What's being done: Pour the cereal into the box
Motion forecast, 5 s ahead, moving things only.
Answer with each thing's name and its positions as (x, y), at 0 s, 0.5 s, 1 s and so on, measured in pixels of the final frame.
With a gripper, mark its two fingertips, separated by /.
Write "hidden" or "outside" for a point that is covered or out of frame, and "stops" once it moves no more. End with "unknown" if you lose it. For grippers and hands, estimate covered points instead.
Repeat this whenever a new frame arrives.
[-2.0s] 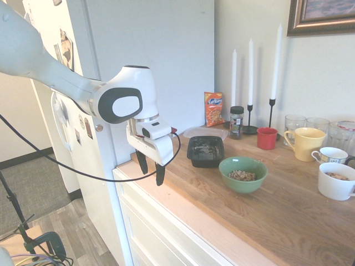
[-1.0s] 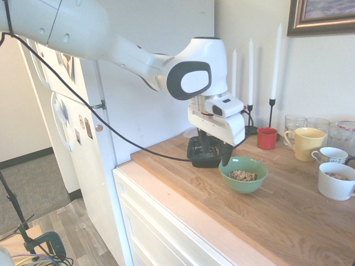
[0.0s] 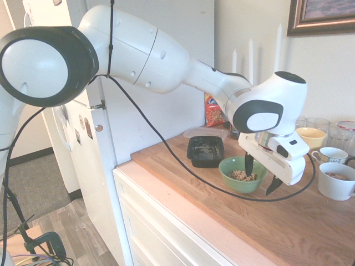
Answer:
green bowl: (243, 175) (243, 175) (242, 175) (241, 174) (239, 173) (242, 168) (230, 157) (219, 146) (211, 138) (210, 134) (214, 131)
gripper: (268, 193)/(250, 176) (262, 196)/(247, 181) (259, 193)/(250, 184) (257, 188)/(255, 186) (254, 186)/(254, 186) (257, 179)/(257, 178) (260, 159)/(259, 159) (242, 139)/(241, 139) (223, 134)/(222, 134) (222, 125)/(222, 126) (223, 120)/(223, 121)

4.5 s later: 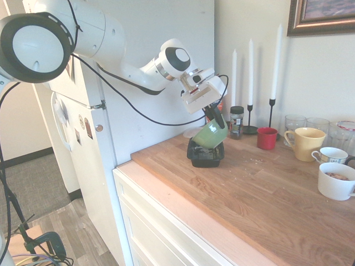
green bowl: (210, 134) (214, 131) (218, 129) (221, 127) (222, 125) (223, 124) (219, 126) (216, 122) (222, 130) (235, 148) (248, 164)
cereal: hidden hidden hidden (212, 142) (209, 147) (206, 152) stops
gripper: (222, 125)/(222, 126) (223, 120)/(223, 121) (226, 112)/(226, 112) (226, 110)/(226, 111) (224, 103)/(224, 104) (224, 106)/(224, 107) (220, 107)/(220, 108) (217, 111)/(217, 112) (234, 121)/(234, 121) (249, 150)/(248, 150) (263, 175)/(262, 175)

